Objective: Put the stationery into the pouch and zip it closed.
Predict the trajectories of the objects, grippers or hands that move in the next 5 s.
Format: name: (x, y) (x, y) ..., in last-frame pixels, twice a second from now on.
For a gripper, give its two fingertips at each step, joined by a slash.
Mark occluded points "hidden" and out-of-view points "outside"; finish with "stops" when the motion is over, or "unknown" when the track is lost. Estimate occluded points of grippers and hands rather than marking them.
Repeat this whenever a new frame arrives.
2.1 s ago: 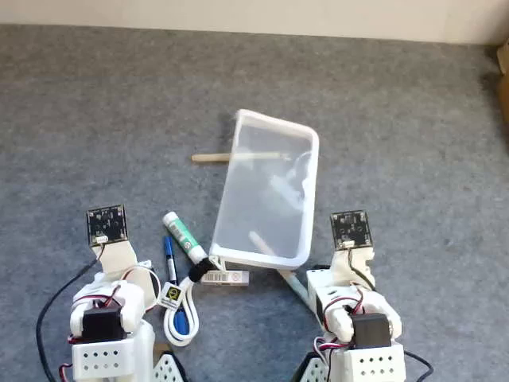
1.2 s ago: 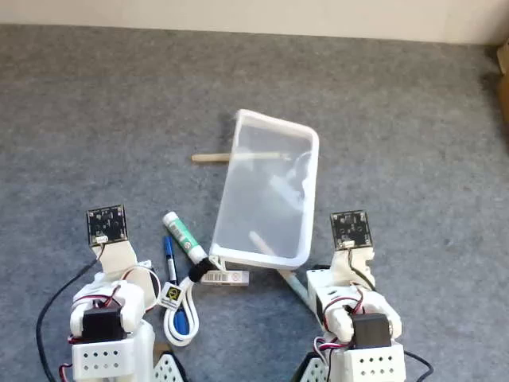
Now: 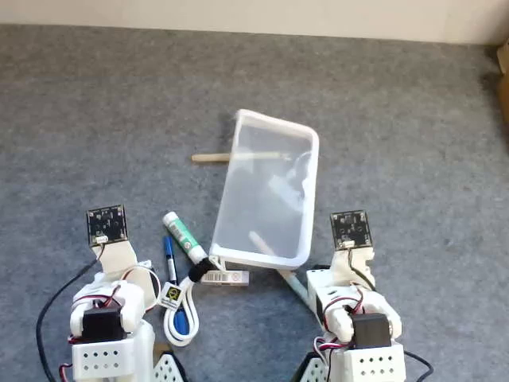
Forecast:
green and white glue stick: (185, 238) (185, 238) (185, 238) (185, 238) (185, 238) (185, 238) (185, 238) (185, 238) (185, 238) (179, 234) (173, 228)
left gripper: (124, 269)/(132, 268) (124, 269)/(132, 268) (124, 269)/(132, 268) (122, 267)/(131, 266) (120, 264)/(129, 264) (112, 263)/(122, 263) (96, 264)/(112, 263) (87, 263)/(113, 260) (87, 263)/(122, 253) stops
right gripper: (318, 267)/(328, 266) (318, 267)/(328, 266) (318, 267)/(328, 266) (322, 263)/(331, 262) (326, 259)/(334, 257) (323, 238)/(331, 234) (288, 222)/(300, 217) (222, 249)/(250, 238) (200, 274)/(230, 260) (193, 273)/(222, 261) (192, 266)/(220, 255)

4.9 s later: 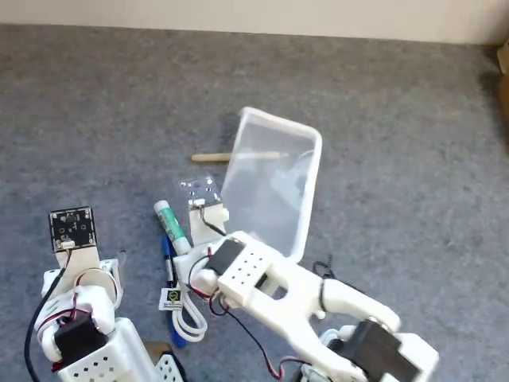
translucent mesh zipper pouch: (267, 187) (267, 187) (269, 185) (289, 162) (293, 158) (293, 158) (292, 159) (291, 161) (297, 174) (305, 174) (305, 174)
coiled white cable with black strap: (187, 300) (187, 300) (187, 291) (193, 263) (194, 257) (194, 257) (206, 266) (221, 277) (266, 302) (283, 300) (285, 308)
green and white glue stick: (173, 228) (173, 228) (173, 224) (177, 218) (175, 217) stops
pastel pink and blue pen: (288, 275) (288, 275) (288, 275) (299, 264) (301, 262) (301, 262) (301, 262) (301, 262) (301, 262) (301, 262) hidden
right gripper: (192, 266)/(220, 255) (191, 266)/(219, 252) (194, 258)/(218, 250) (215, 236)/(236, 231) (214, 231)/(237, 230) (209, 229)/(225, 233) (214, 234)/(227, 235) (220, 240)/(232, 238) (246, 267)/(258, 259) (266, 265)/(278, 257) (263, 271)/(285, 256)

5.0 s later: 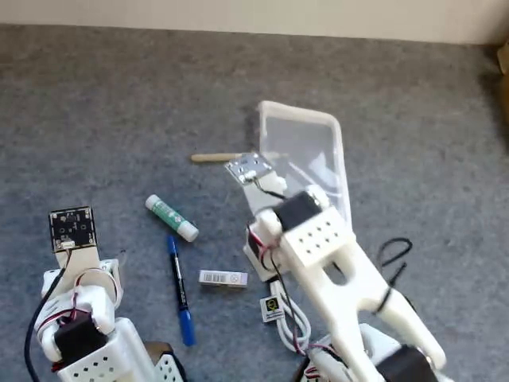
translucent mesh zipper pouch: (305, 174) (305, 174) (305, 174) (304, 174) (302, 174) (300, 176) (299, 180) (295, 191) (287, 204) (285, 204) (285, 208)
coiled white cable with black strap: (285, 308) (285, 308) (285, 308) (283, 301) (279, 281) (276, 269) (278, 269) (276, 279) (265, 290) (265, 290) (262, 295)
left gripper: (87, 263)/(122, 252) (87, 263)/(122, 252) (87, 263)/(122, 252) (90, 258)/(127, 247) (100, 238)/(152, 230) (122, 221)/(193, 222) (158, 217)/(231, 239) (162, 218)/(233, 243) (163, 220)/(234, 247) (164, 223)/(233, 249) (184, 230)/(239, 262)
right gripper: (263, 271)/(285, 256) (262, 274)/(285, 260) (263, 275)/(284, 263) (259, 264)/(274, 256) (251, 243)/(265, 234) (250, 237)/(263, 226) (252, 241)/(265, 228) (247, 254)/(260, 241) (234, 269)/(246, 255) (233, 269)/(245, 255) (231, 279)/(243, 267)

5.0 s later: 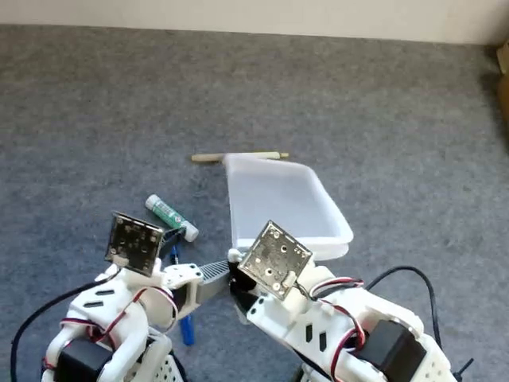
translucent mesh zipper pouch: (285, 208) (264, 197) (248, 192) (241, 189) (248, 190) (260, 191) (259, 195) (248, 202) (221, 201) (180, 187) (137, 188)
coiled white cable with black strap: (262, 295) (266, 302) (291, 283) (316, 273) (325, 274) (324, 277) (325, 277) (328, 275) (266, 286) (230, 267) (203, 240)
left gripper: (184, 230)/(239, 262) (186, 229)/(203, 235) (174, 222)/(183, 222) (169, 219)/(175, 217) (171, 220)/(190, 223) (174, 222)/(214, 233) (176, 220)/(210, 231) (177, 215)/(187, 220) (149, 206)/(158, 212) (110, 201)/(117, 208) (77, 197)/(85, 201)
right gripper: (231, 279)/(243, 267) (239, 286)/(251, 273) (267, 269)/(278, 256) (294, 260)/(305, 248) (303, 262)/(315, 249) (303, 267)/(314, 254) (305, 268)/(316, 255) (309, 266)/(320, 253) (307, 259)/(334, 237) (301, 247)/(327, 228) (297, 243)/(324, 224)

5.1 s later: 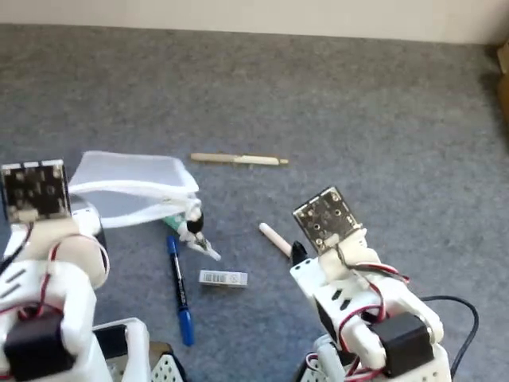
translucent mesh zipper pouch: (129, 188) (113, 194) stops
coiled white cable with black strap: (197, 235) (185, 220) (184, 218) stops
pastel pink and blue pen: (301, 262) (301, 262) hidden hidden hidden hidden (298, 263) (294, 259) (288, 261) (273, 262) (241, 263)
left gripper: (70, 197)/(79, 199) (53, 197)/(62, 199) stops
right gripper: (296, 242)/(323, 224) (280, 240)/(308, 225) (267, 247)/(293, 232) (267, 251)/(290, 234) (269, 252)/(288, 235) (270, 250)/(285, 237) (272, 249)/(283, 239) (267, 239)/(277, 231) (257, 231)/(269, 222) (238, 226)/(252, 215) (201, 231)/(217, 218)

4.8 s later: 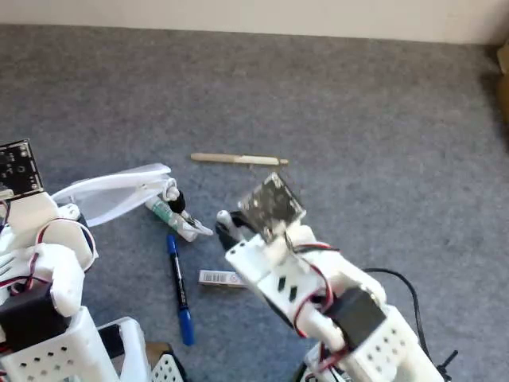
translucent mesh zipper pouch: (112, 193) (114, 193) (114, 193) (113, 193) (113, 193) (113, 193) (113, 193) (108, 193) (96, 194) (82, 195) (81, 194)
coiled white cable with black strap: (185, 216) (187, 216) (187, 216) (186, 216) hidden hidden hidden hidden hidden (157, 210) (157, 209)
pastel pink and blue pen: (254, 259) (220, 269) (196, 226) (140, 189) (135, 196) (130, 203) (126, 209) (109, 202) (91, 198) (80, 199) (80, 198)
left gripper: (52, 197)/(60, 200) (54, 197)/(63, 199) (54, 197)/(63, 199) (52, 197)/(61, 199) (52, 197)/(61, 199) (52, 197)/(61, 199) (52, 197)/(61, 199) (48, 199)/(57, 200) (37, 203)/(46, 205) (24, 208)/(33, 209) (24, 208)/(33, 209)
right gripper: (217, 225)/(233, 213) (177, 240)/(194, 225) (161, 208)/(178, 189) (105, 168)/(119, 151) (93, 171)/(108, 150) (80, 174)/(98, 148) (68, 177)/(87, 146) (95, 162)/(117, 133) (128, 151)/(150, 123) (169, 178)/(190, 151) (213, 255)/(232, 226)

